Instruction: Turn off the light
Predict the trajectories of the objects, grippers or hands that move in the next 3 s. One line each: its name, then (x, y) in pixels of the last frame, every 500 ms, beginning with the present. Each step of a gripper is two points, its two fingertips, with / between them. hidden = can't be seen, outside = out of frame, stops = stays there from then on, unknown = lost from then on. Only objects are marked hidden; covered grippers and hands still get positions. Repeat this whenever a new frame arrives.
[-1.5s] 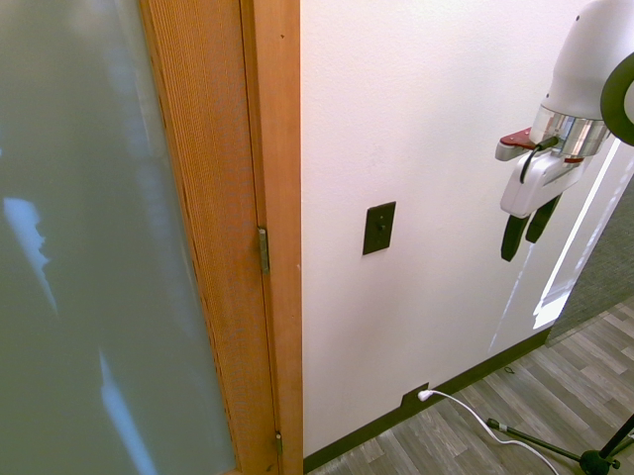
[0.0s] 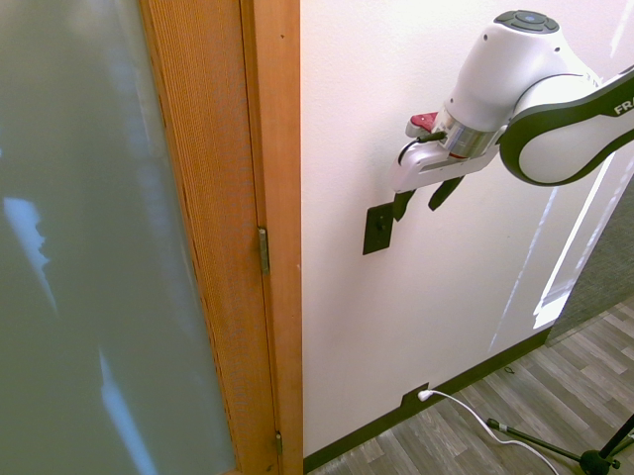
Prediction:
robot gripper: (397, 221)/(432, 210) (383, 225)/(416, 215) (375, 228)/(402, 220) (378, 228)/(389, 225) (378, 229)/(383, 227) (377, 234)/(382, 232) (383, 231)/(388, 229)

